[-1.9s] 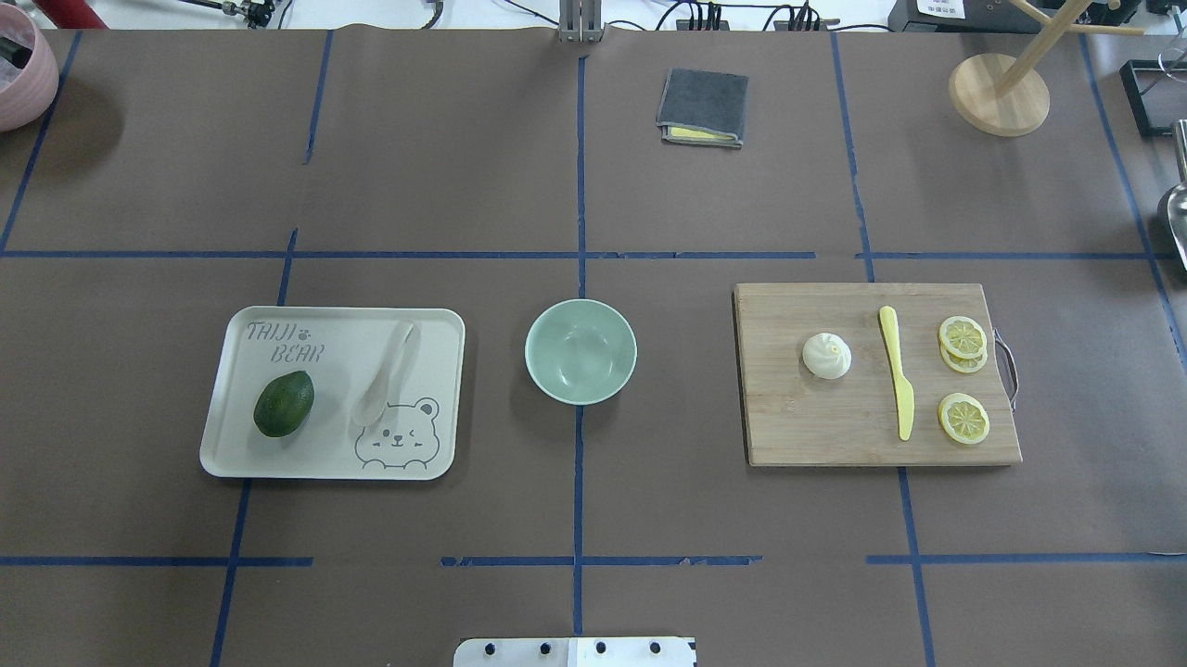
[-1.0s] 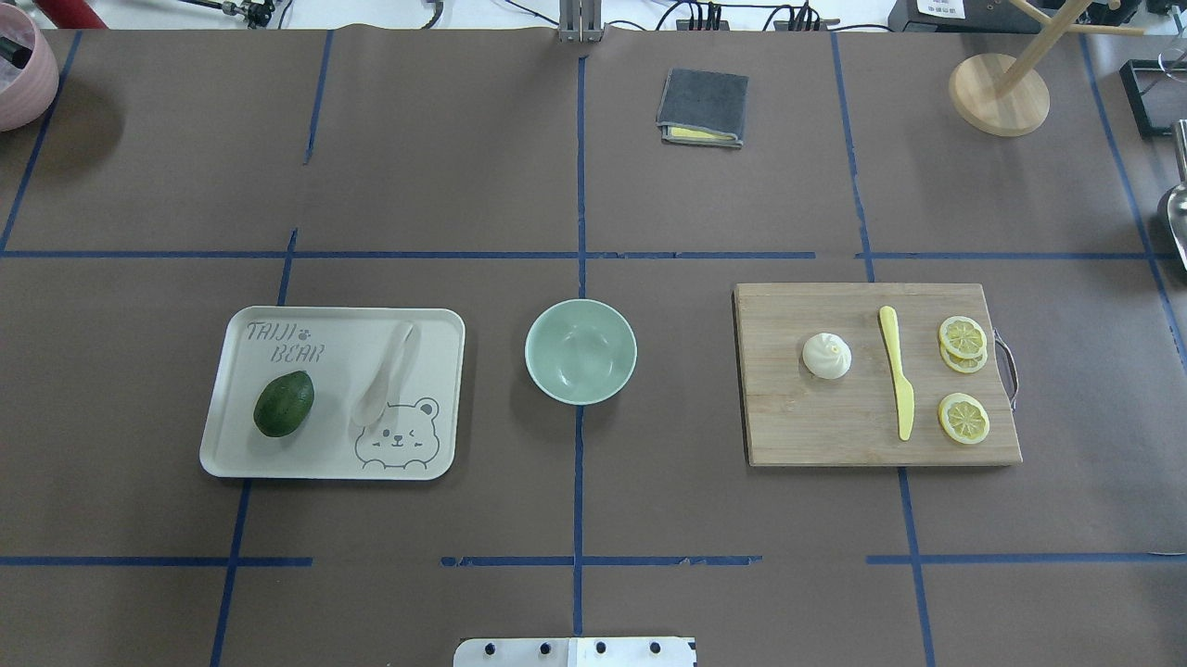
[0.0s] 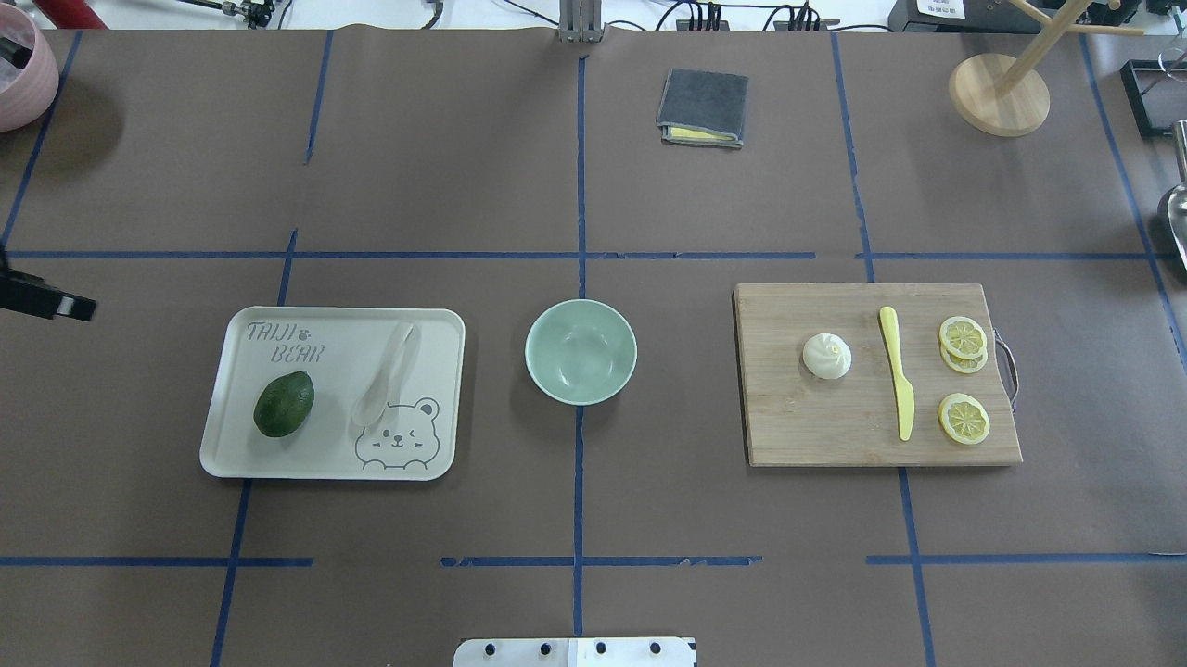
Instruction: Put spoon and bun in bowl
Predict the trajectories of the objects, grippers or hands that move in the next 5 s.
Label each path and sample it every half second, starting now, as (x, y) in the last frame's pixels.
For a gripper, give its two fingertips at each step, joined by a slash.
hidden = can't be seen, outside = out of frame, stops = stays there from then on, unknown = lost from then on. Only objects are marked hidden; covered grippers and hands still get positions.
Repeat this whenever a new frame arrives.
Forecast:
white soup spoon: (384, 380) (384, 380) (384, 380) (384, 380) (384, 380) (384, 379) (397, 375) (484, 354) (557, 337) (574, 337) (579, 337)
robot's left gripper: (42, 288)/(90, 311) (241, 314)/(299, 328) (340, 334)/(400, 353) (355, 340)/(406, 361) (369, 345)/(409, 362) (385, 353)/(407, 363) (397, 354)/(408, 358) (471, 328)/(483, 332) (561, 307)/(573, 307) (570, 311)/(583, 310) (545, 310)/(596, 309)

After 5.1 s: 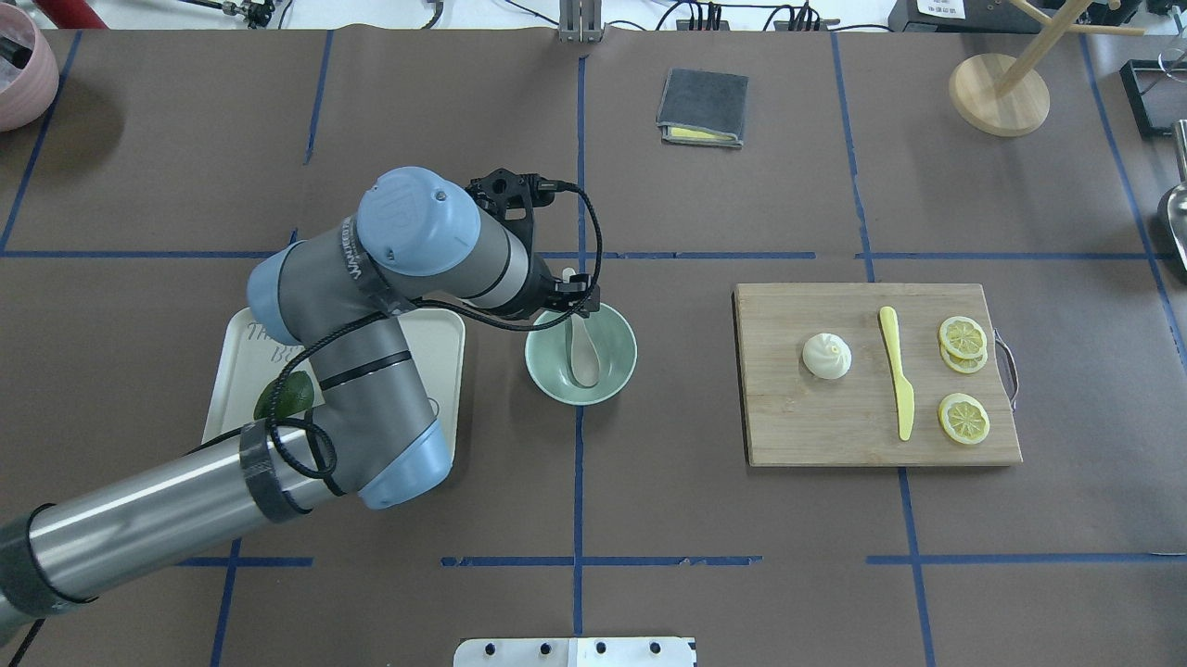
white round bun: (825, 356) (825, 356) (825, 356) (825, 356) (825, 355) (823, 354) (822, 347) (715, 342) (648, 345) (597, 349) (587, 359)
robot's left gripper: (528, 311)/(582, 310) (382, 290)/(436, 300) (147, 213)/(214, 233) (97, 221)/(164, 246) (101, 224)/(167, 249) (107, 224)/(172, 248) stops
robot's right gripper: outside (1034, 332)/(1099, 334) (826, 352)/(894, 353) (775, 361)/(840, 358) (783, 352)/(842, 350) (801, 353)/(832, 352) (811, 346)/(822, 346) (720, 338)/(730, 338) (596, 336)/(602, 337) (581, 342)/(601, 346) (562, 331)/(625, 344)

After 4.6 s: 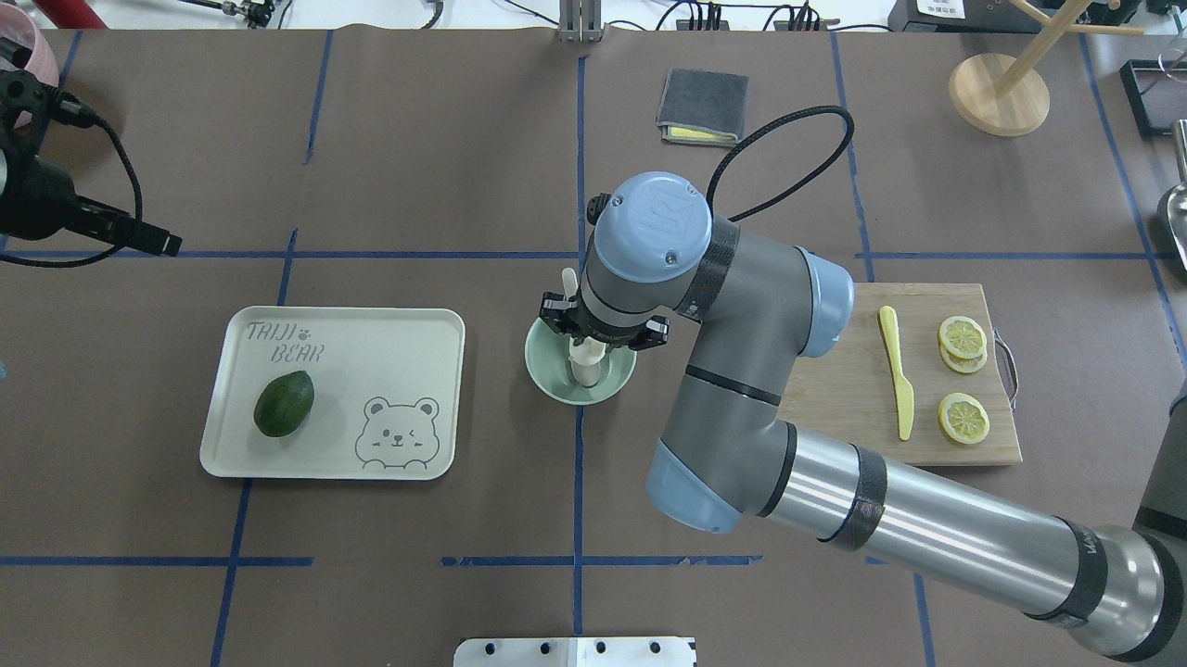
white round bun: (588, 350) (586, 361) (585, 372) stops
robot's left gripper: (112, 222)/(176, 247) (115, 223)/(178, 248) (107, 223)/(167, 255) outside/(43, 255) outside outside outside outside outside outside outside
robot's right gripper: (578, 339)/(605, 345) (564, 330)/(632, 345) (689, 326)/(760, 338) (933, 329)/(1005, 325) (1163, 321)/outside outside outside outside outside outside outside

